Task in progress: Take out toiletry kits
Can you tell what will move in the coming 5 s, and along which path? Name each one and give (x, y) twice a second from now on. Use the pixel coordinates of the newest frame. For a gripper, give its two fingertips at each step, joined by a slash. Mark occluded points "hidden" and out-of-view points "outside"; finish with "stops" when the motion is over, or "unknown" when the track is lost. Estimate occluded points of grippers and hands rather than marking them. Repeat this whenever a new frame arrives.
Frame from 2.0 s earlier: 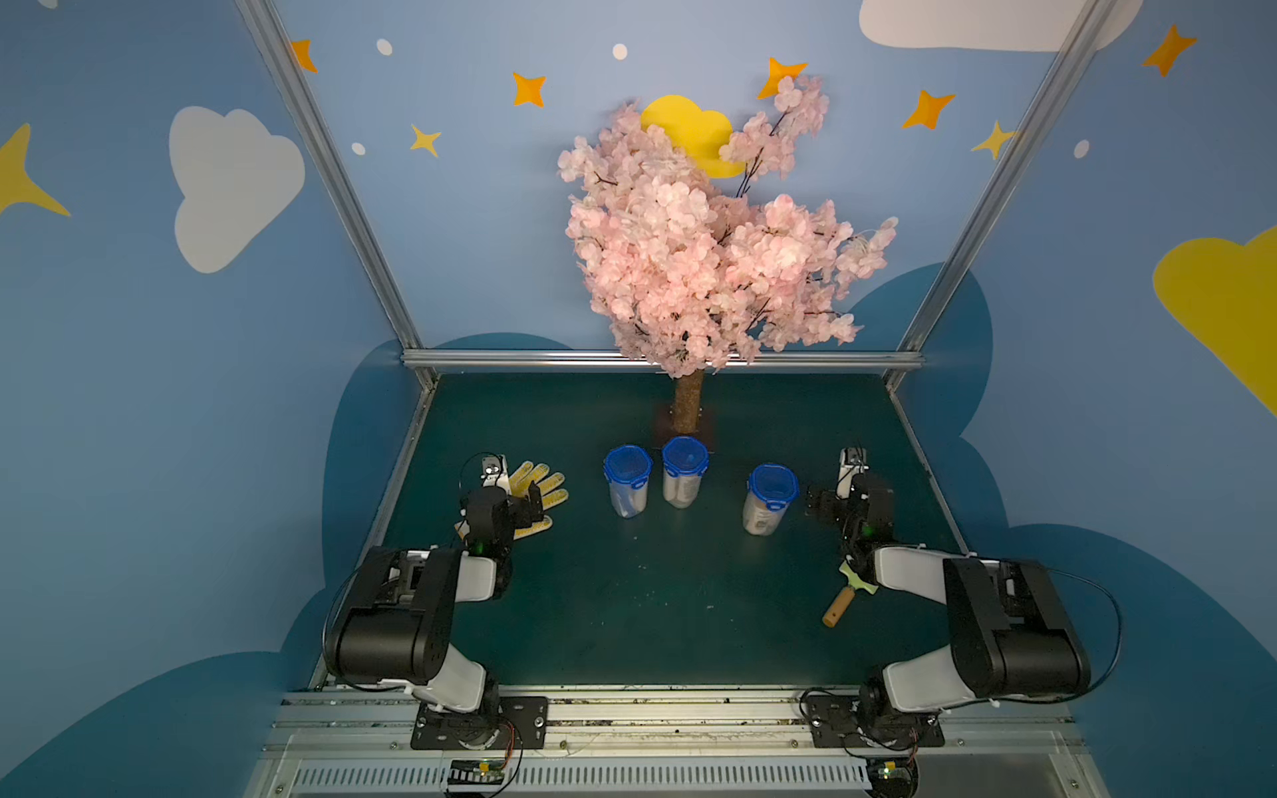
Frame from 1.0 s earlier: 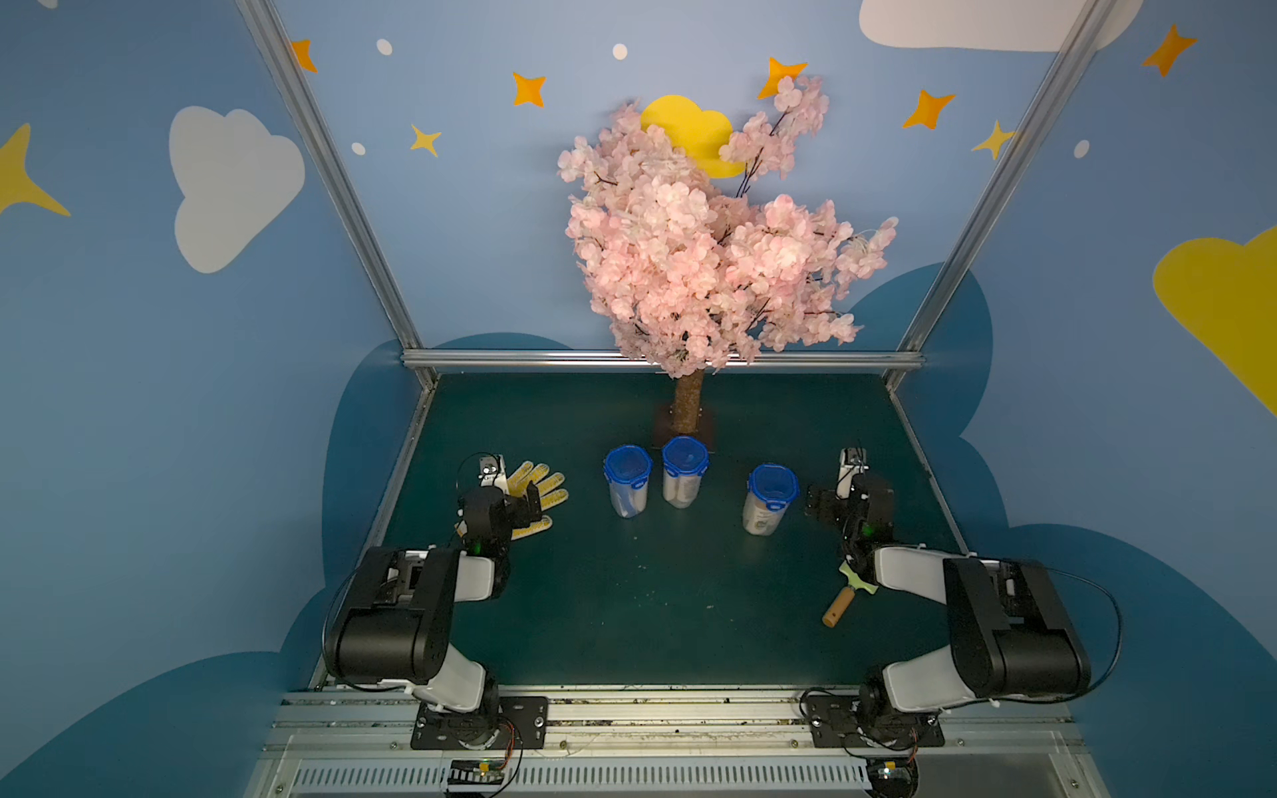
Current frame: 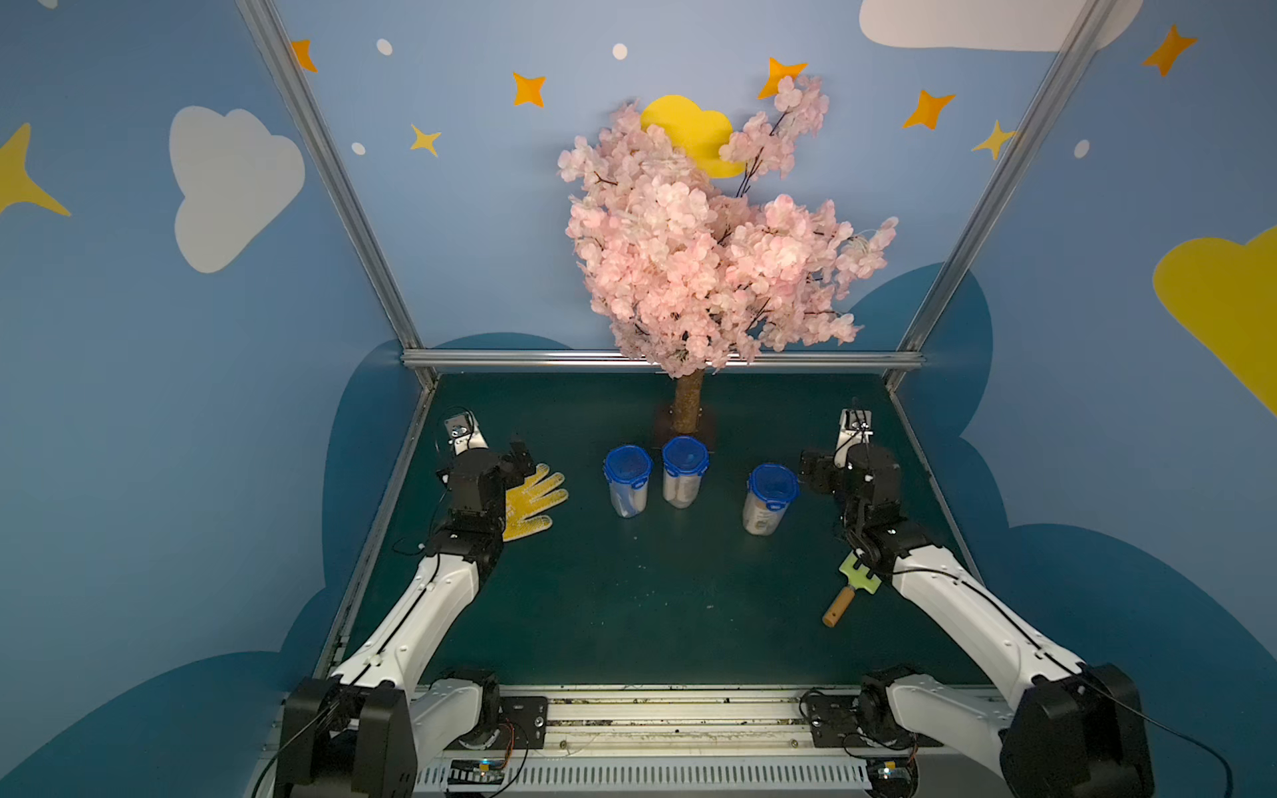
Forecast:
clear container with blue lid: (768, 499) (768, 499) (768, 499) (768, 499) (766, 501) (760, 505) (732, 511) (716, 511) (697, 512) (684, 507) (682, 506)
left gripper: (515, 451)/(533, 465) (597, 439)/(617, 451) (678, 450)/(697, 460) (663, 473)/(687, 479) (628, 476)/(660, 480) (627, 480)/(659, 482) (626, 481)/(658, 483) (626, 482)/(658, 484) (626, 483)/(658, 485) (621, 485)/(654, 488) (635, 495)/(670, 501)
right gripper: (802, 477)/(806, 459) (783, 486)/(787, 469) (781, 487)/(785, 471) (763, 487)/(784, 475) (748, 490)/(789, 485) (742, 492)/(787, 491) (712, 498)/(760, 498) (696, 501)/(744, 499) (677, 501)/(724, 497) (662, 497)/(710, 493) (659, 495)/(707, 491)

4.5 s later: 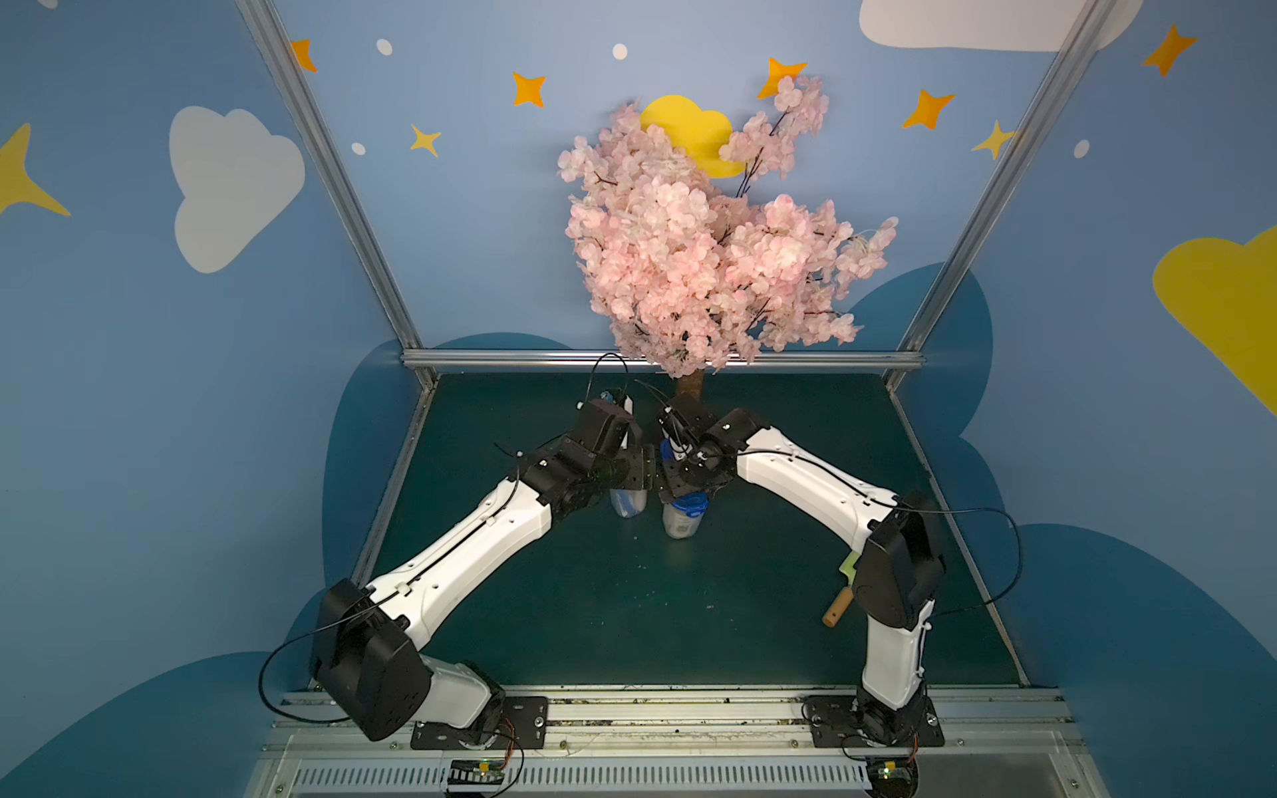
left gripper: (620, 485)/(652, 487) (634, 495)/(669, 500) (647, 505)/(686, 513) (660, 515)/(702, 527) (649, 518)/(689, 531) (649, 523)/(686, 539) (640, 526)/(676, 540) (660, 521)/(700, 534) (674, 517)/(718, 530) (676, 523)/(718, 536) (666, 524)/(708, 538)

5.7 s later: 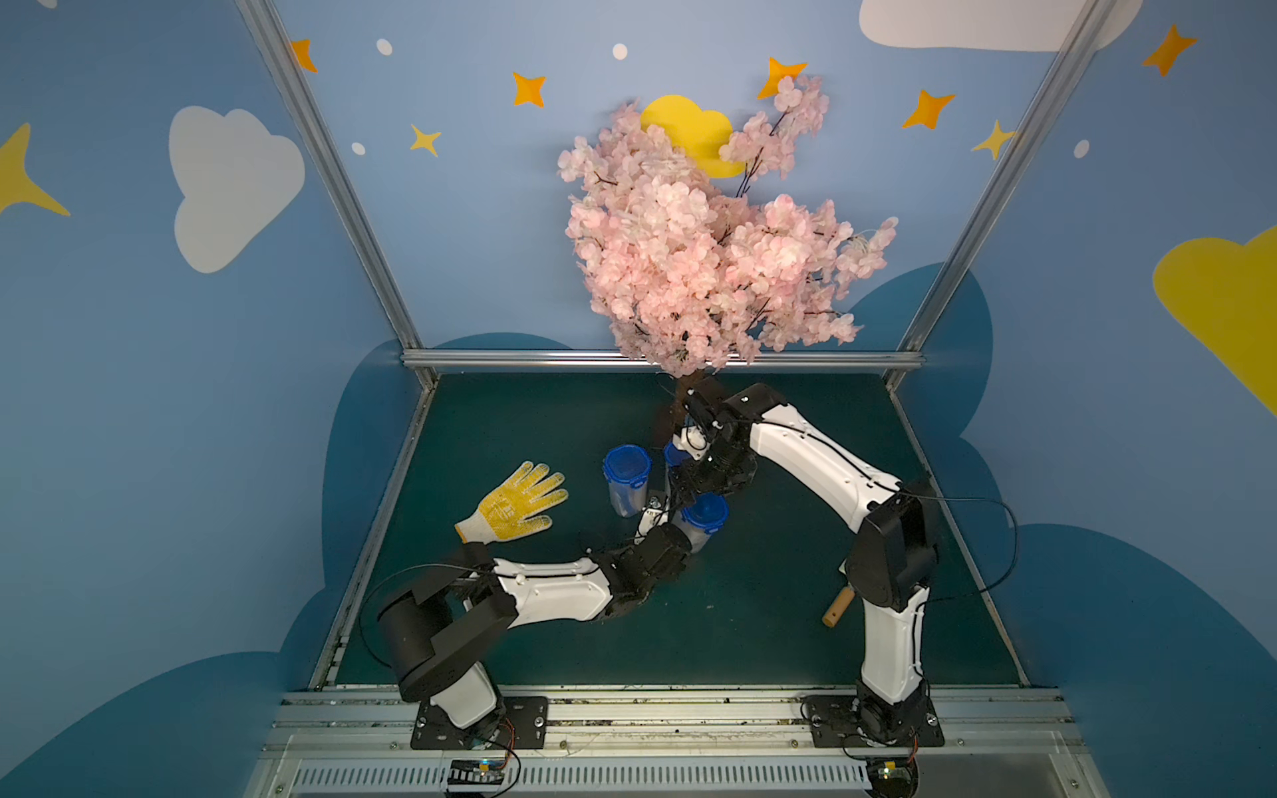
left gripper: (648, 517)/(688, 539) (643, 519)/(683, 537) (660, 529)/(701, 543) (683, 523)/(729, 535) (686, 525)/(731, 535) (683, 519)/(730, 531) (681, 518)/(727, 531) (681, 512)/(725, 528) stops
right gripper: (674, 493)/(722, 493) (680, 502)/(730, 496) (680, 499)/(730, 495) (680, 499)/(730, 495) (680, 501)/(730, 497) (680, 501)/(730, 497) (684, 498)/(733, 496) (693, 490)/(735, 494) (704, 479)/(732, 491) (722, 475)/(738, 485) (758, 477)/(765, 487)

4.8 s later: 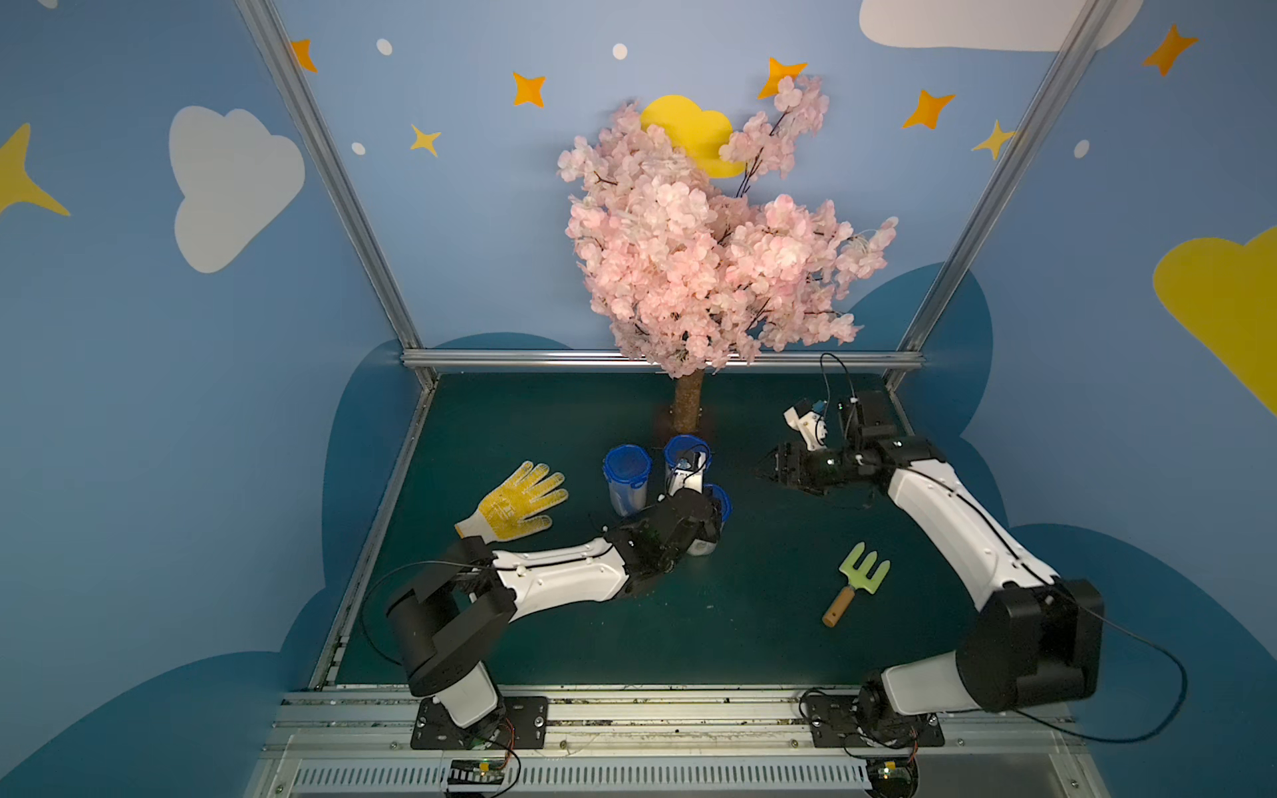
right gripper: (764, 471)/(772, 481) (748, 487)/(754, 497) (728, 485)/(736, 499) (725, 495)/(733, 512) (720, 492)/(729, 510) (720, 488)/(727, 503) (719, 500)/(726, 511) (717, 522)/(725, 528) (715, 525)/(723, 530) (711, 499)/(720, 508) (709, 483)/(719, 496)

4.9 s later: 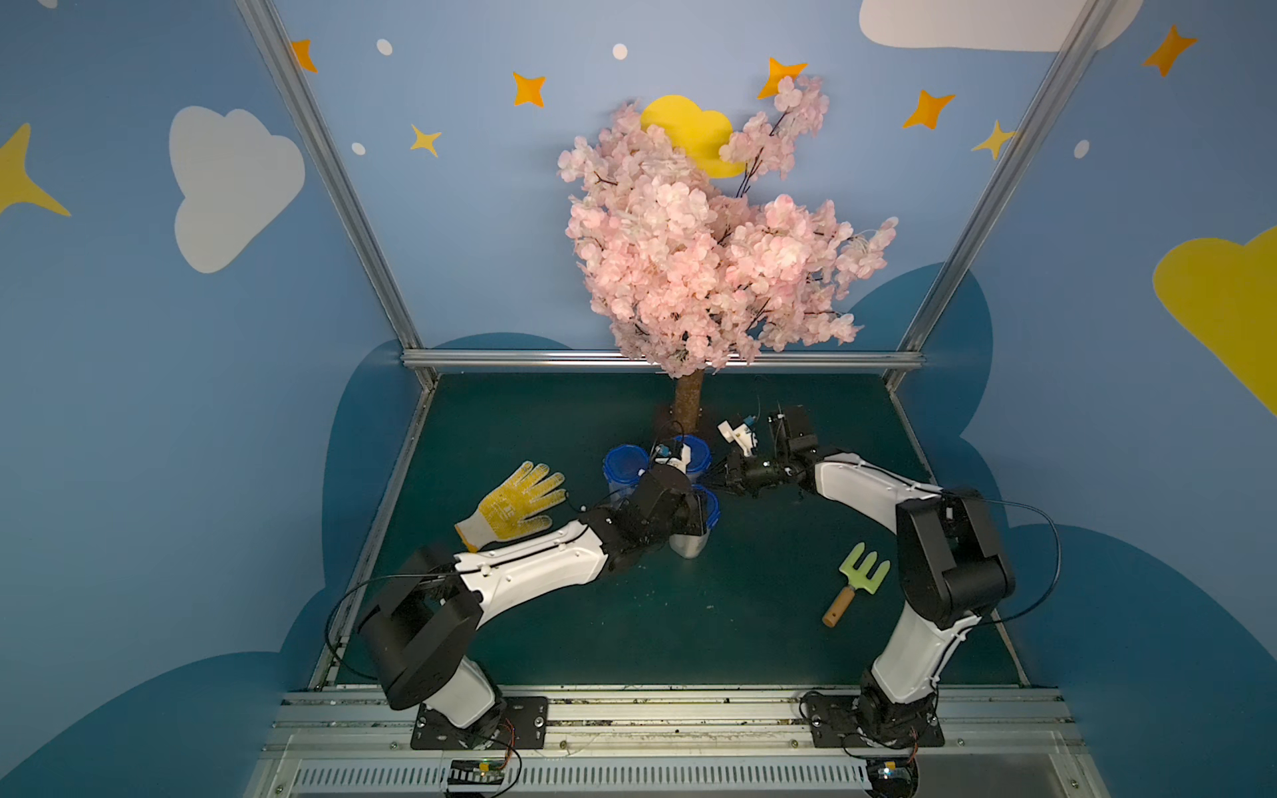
left gripper: (676, 505)/(706, 531) (670, 502)/(694, 528) (664, 499)/(682, 526) (664, 497)/(679, 525) (672, 499)/(690, 526) (680, 500)/(702, 526) (684, 501)/(708, 527) (684, 501)/(708, 527) (683, 501)/(707, 527) (685, 505)/(713, 531) (688, 507)/(718, 533)
right gripper: (708, 479)/(718, 491) (711, 502)/(720, 515) (713, 525)/(721, 540) (716, 535)/(724, 550) (722, 525)/(729, 539) (727, 515)/(734, 527) stops

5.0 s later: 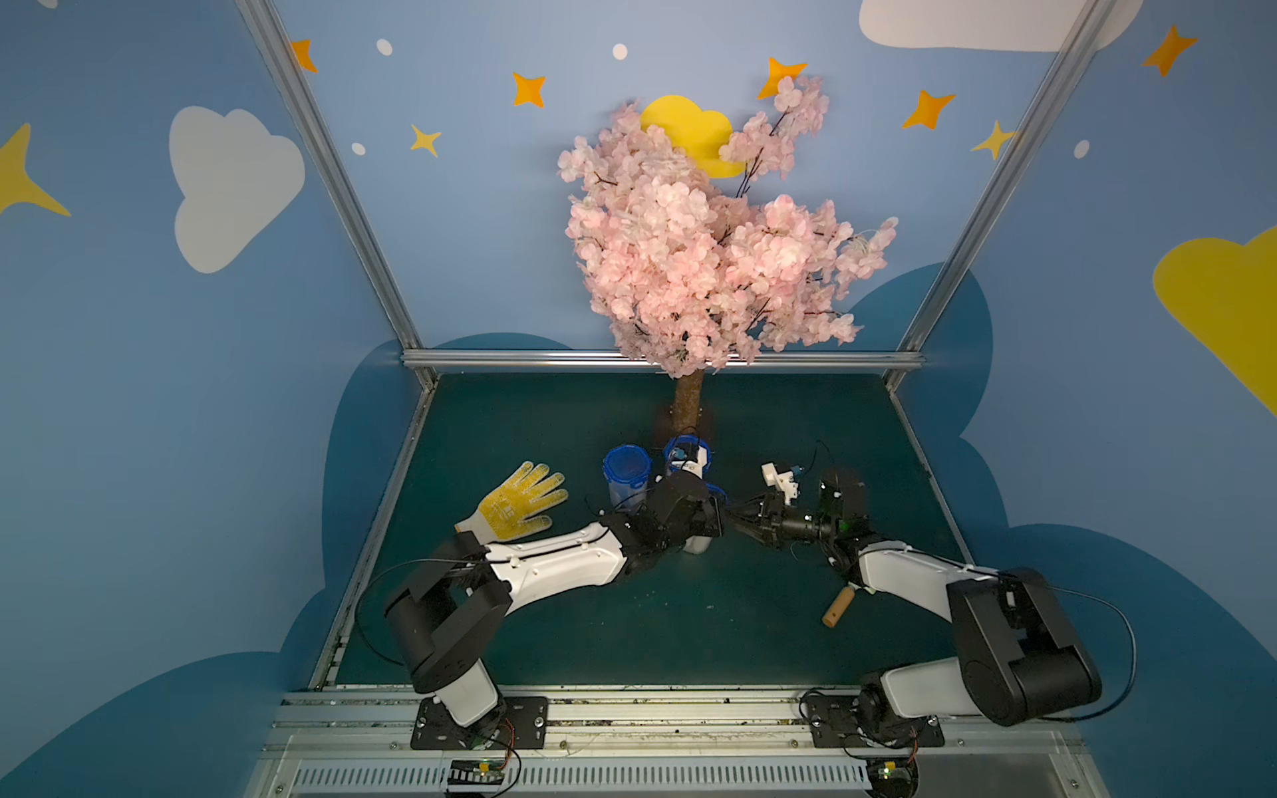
left gripper: (688, 507)/(718, 533) (687, 507)/(717, 533) (686, 506)/(716, 531) (686, 503)/(715, 527) (687, 501)/(715, 524) (689, 501)/(717, 523) (689, 501)/(717, 524) (690, 498)/(716, 522) (685, 496)/(710, 521) (677, 496)/(698, 522) (668, 495)/(687, 522)
right gripper: (722, 511)/(728, 523) (726, 512)/(731, 524) (727, 509)/(731, 521) (724, 500)/(729, 514) (722, 497)/(728, 510) (722, 501)/(728, 515) (727, 497)/(733, 510) (735, 499)/(740, 508) (735, 495)/(742, 504) (731, 483)/(740, 492) (726, 470)/(739, 480)

